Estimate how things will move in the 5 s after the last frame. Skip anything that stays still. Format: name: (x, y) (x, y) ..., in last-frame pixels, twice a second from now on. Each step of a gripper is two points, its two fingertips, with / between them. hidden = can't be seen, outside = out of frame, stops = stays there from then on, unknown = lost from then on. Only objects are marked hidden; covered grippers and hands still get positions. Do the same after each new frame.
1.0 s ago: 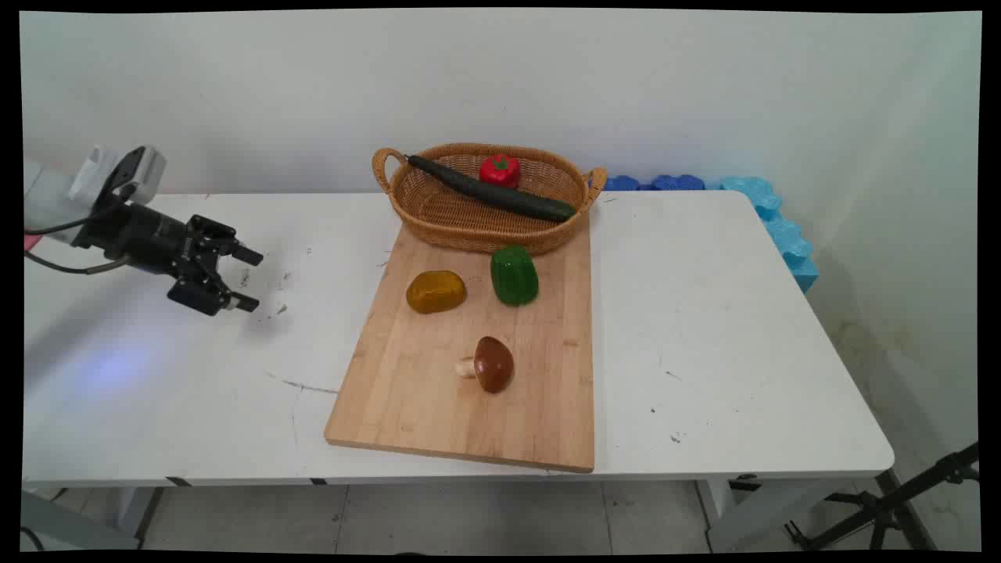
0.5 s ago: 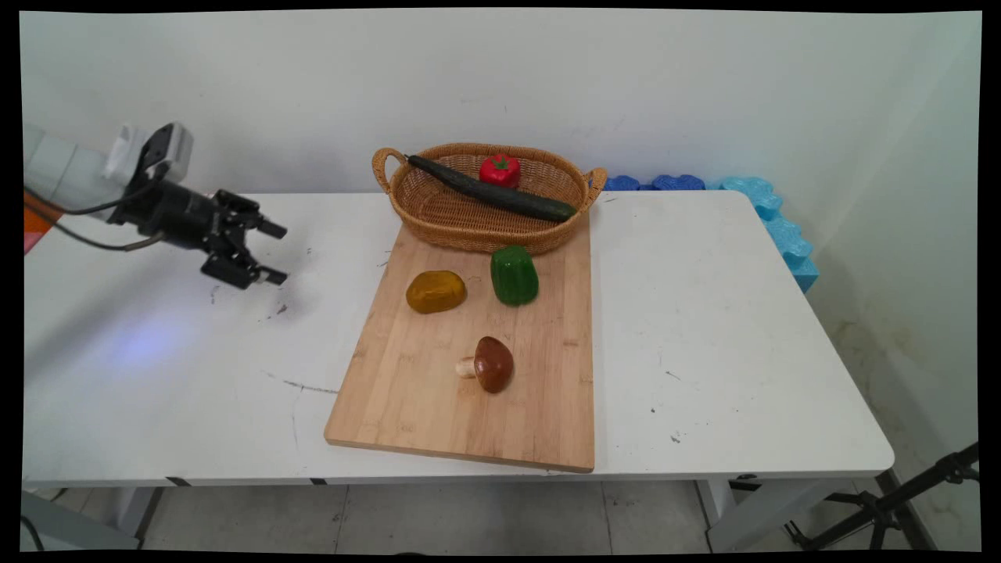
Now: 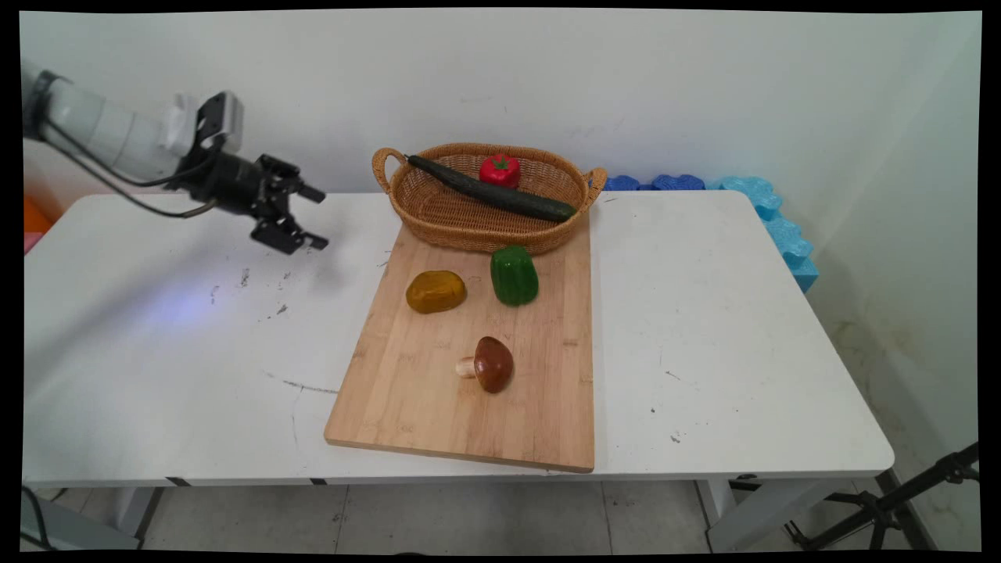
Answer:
dark green cucumber: (491, 192) (491, 192) (491, 192) (491, 192) (491, 192) (491, 192) (491, 194) (493, 197) (498, 196) (492, 183) (483, 168)
black robot gripper: (327, 244)/(324, 197) (372, 215)/(369, 166) (410, 195)/(410, 145) (434, 191)/(437, 143) (446, 197)/(452, 149) (452, 201)/(462, 154) (455, 200)/(467, 169) (457, 199)/(468, 178) (458, 196)/(470, 176) (450, 182)/(463, 161) (441, 166)/(454, 145)

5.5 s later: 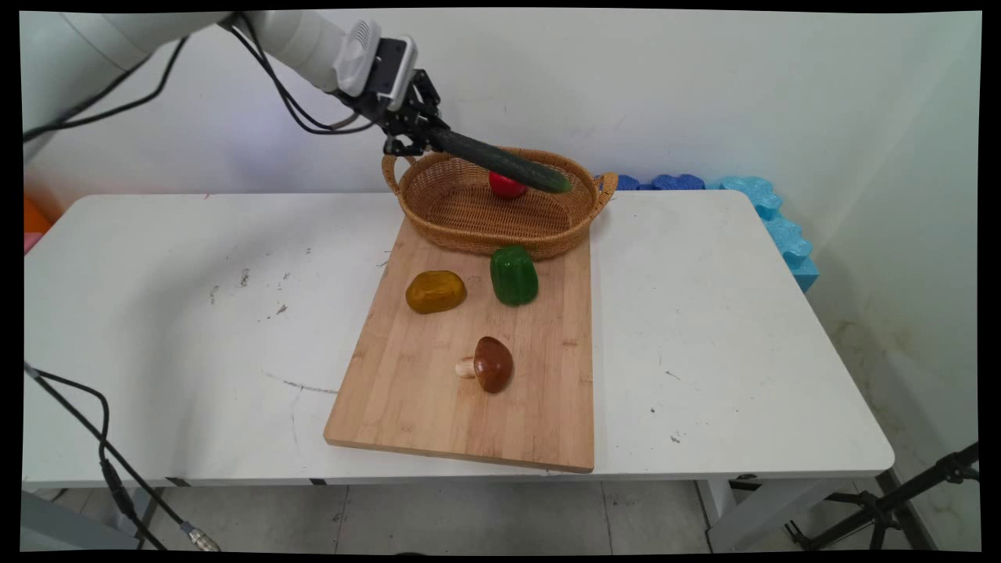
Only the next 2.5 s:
dark green cucumber: (474, 152) (458, 160) (450, 192) (448, 233) (452, 272) (458, 300)
black robot gripper: (432, 149)/(444, 128) (412, 162)/(423, 138) (397, 200)/(405, 174) (397, 248)/(404, 220) (410, 289)/(413, 261) (423, 319)/(422, 290)

